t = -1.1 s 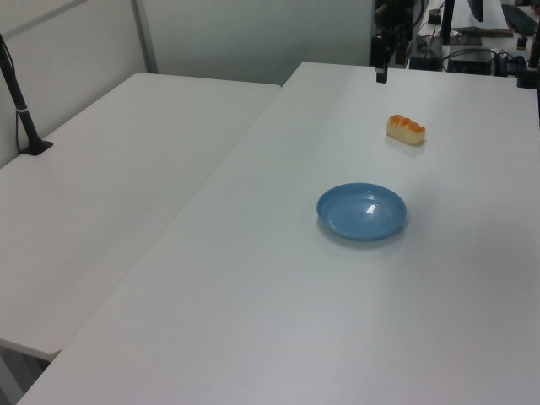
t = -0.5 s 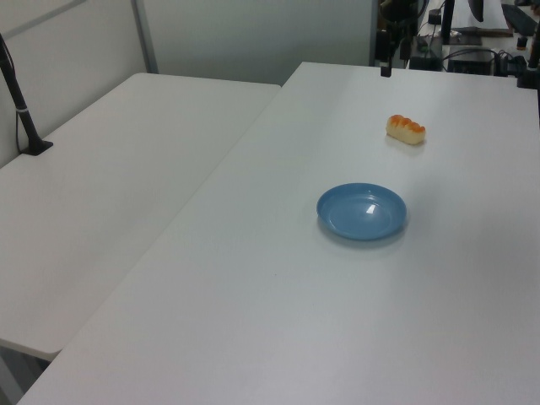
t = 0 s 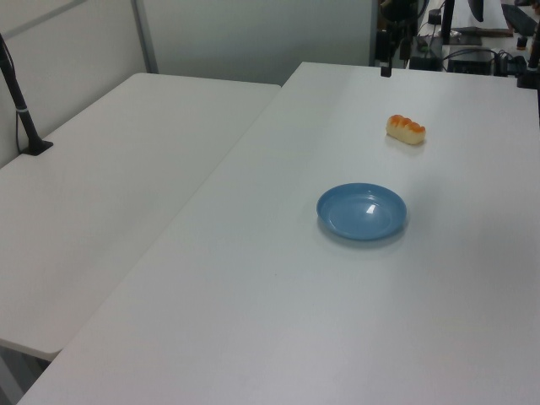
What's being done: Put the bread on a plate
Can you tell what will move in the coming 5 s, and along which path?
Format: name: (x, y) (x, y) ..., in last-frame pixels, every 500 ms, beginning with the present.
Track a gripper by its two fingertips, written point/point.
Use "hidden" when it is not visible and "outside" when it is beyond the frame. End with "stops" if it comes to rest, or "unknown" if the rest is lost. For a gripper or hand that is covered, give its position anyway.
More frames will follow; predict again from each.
golden bread roll: (406, 130) (406, 130) (406, 130) (406, 130) (406, 130) (405, 123) (395, 100) (370, 104) (355, 146) (354, 192) (356, 211)
gripper: (404, 61)/(387, 77) (413, 57)/(394, 72) (414, 72)/(391, 85) (415, 108)/(393, 122) (417, 125)/(397, 139) (409, 127)/(400, 133) (405, 96)/(396, 101) (374, 104)/(364, 109) (360, 145)/(349, 154) (360, 192)/(351, 204) (365, 205)/(351, 222)

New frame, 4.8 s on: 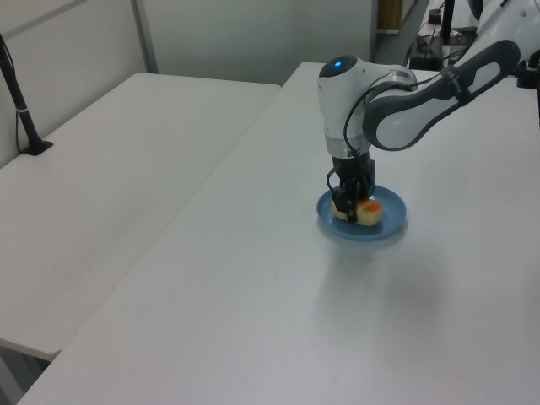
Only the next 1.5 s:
gripper: (364, 208)/(353, 221) (362, 178)/(340, 200) (382, 101)/(363, 118) (392, 77)/(377, 93)

